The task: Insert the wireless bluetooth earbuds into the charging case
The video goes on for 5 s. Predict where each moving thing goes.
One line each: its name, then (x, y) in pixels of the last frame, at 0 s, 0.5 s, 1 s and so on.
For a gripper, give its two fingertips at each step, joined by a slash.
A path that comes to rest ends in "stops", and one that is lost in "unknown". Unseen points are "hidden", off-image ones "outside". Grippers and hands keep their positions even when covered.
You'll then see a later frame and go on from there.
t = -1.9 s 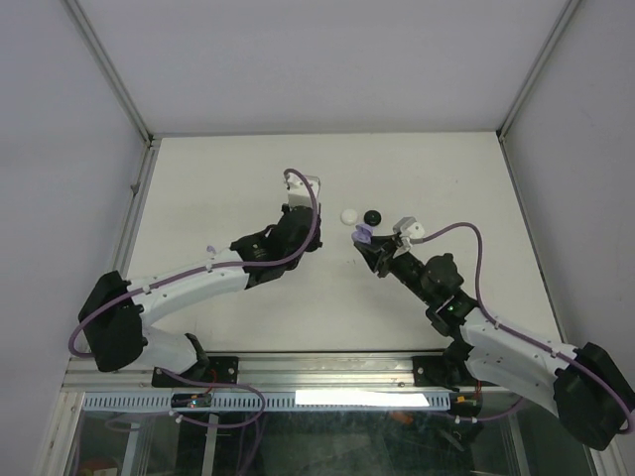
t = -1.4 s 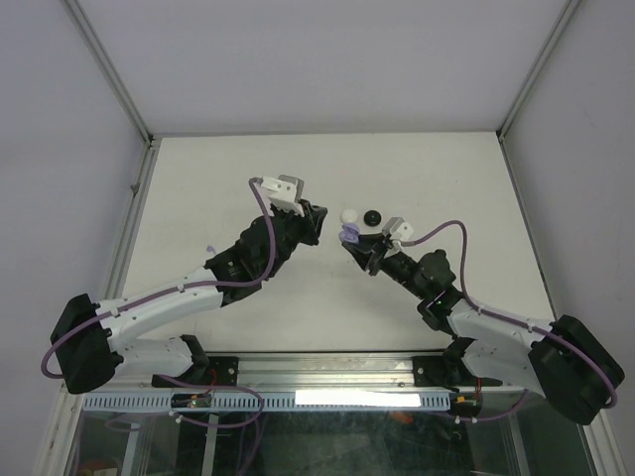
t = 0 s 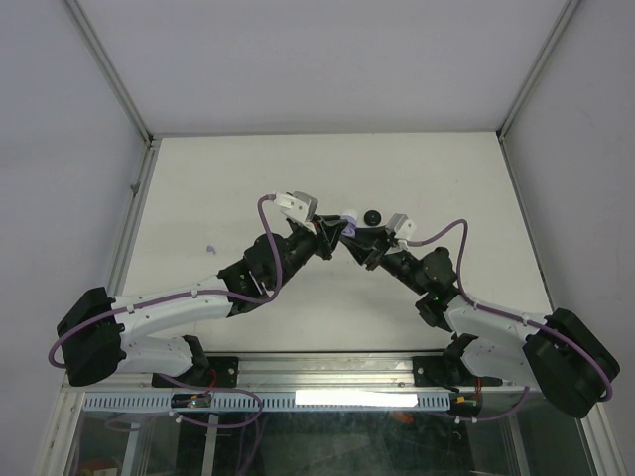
purple earbud: (210, 249) (210, 249) (210, 249) (210, 249) (210, 249) hidden (210, 249) (212, 249) (235, 253) (258, 257) (276, 246)
robot's left gripper: (342, 218)/(346, 220) (341, 217)/(346, 220) (340, 220)/(346, 223) (328, 220)/(347, 228) (288, 218)/(312, 219) (226, 232)/(245, 225) (202, 246)/(217, 240) (203, 249)/(213, 245) (214, 249)/(219, 247) (254, 256)/(259, 255) (272, 239)/(277, 238)

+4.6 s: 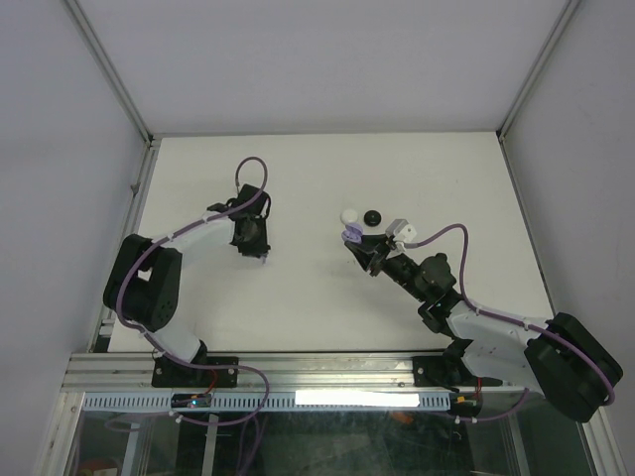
purple charging case: (352, 233) (348, 236) (341, 233) (339, 229) (339, 226) stops
purple earbud: (350, 234) (346, 237) (339, 234) (338, 231) (338, 228) stops
purple earbud: (264, 258) (281, 242) (303, 231) (321, 226) (336, 224) stops
robot's left gripper: (260, 255)/(265, 254) (277, 234)/(282, 233) (300, 221)/(304, 221) (317, 213)/(321, 216) (332, 217)/(337, 220) (334, 218)/(338, 221) (334, 218)/(339, 222) (332, 222)/(338, 226) (328, 225)/(340, 233) (323, 219)/(338, 227) (325, 221)/(338, 227)
robot's right gripper: (347, 240)/(351, 235) (343, 242)/(347, 238) (336, 239)/(340, 234) (330, 233)/(334, 228) (330, 232)/(334, 227) stops

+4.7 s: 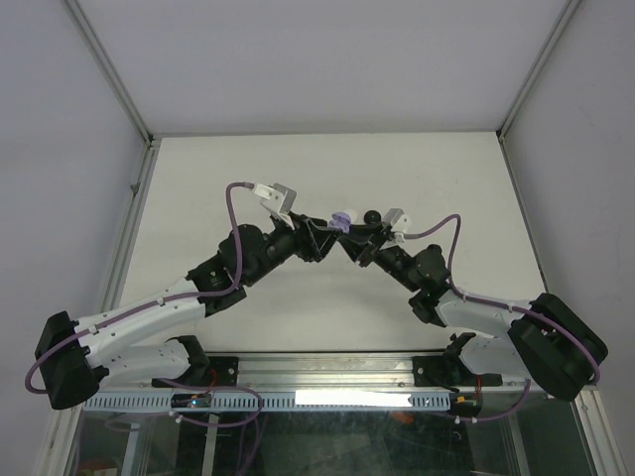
purple charging case: (339, 223) (339, 223) (339, 223) (339, 223) (337, 228) (332, 236) (331, 240) (331, 242) (333, 239) (352, 238) (363, 235)
purple earbud: (338, 225) (338, 225) (338, 225) (338, 225) (336, 230) (330, 238) hidden hidden hidden hidden hidden
purple earbud: (335, 223) (335, 223) (335, 223) (335, 223) (334, 228) (329, 236) hidden hidden hidden hidden hidden
robot's left gripper: (326, 221)/(341, 228) (330, 226)/(343, 233) (336, 230)/(348, 238) (340, 230)/(352, 238) (324, 219)/(341, 228) (311, 209)/(332, 220) (327, 222)/(339, 233) (329, 225)/(337, 238) (316, 219)/(331, 229) (251, 213)/(286, 214) (214, 212)/(252, 205)
robot's right gripper: (334, 229)/(338, 224) (334, 229)/(338, 225) (333, 230)/(337, 225) (333, 230)/(337, 226) (332, 232)/(336, 227) (325, 242)/(328, 236) (322, 245)/(324, 239) (321, 245)/(323, 240) (324, 242)/(326, 238) (347, 242)/(350, 241) (360, 239)/(364, 240)

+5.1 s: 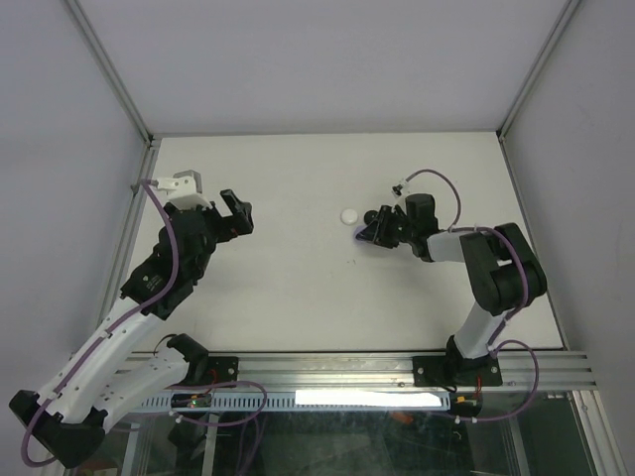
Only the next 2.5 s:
robot's left gripper: (211, 212)/(248, 204) (209, 213)/(245, 203) (212, 214)/(247, 204) (204, 217)/(238, 208) (191, 226)/(226, 218) (184, 233)/(219, 224)
robot's right gripper: (358, 236)/(362, 237) (353, 230)/(361, 234) (360, 232)/(382, 239) (391, 222)/(422, 230) (434, 213)/(471, 215) (430, 219)/(467, 223)

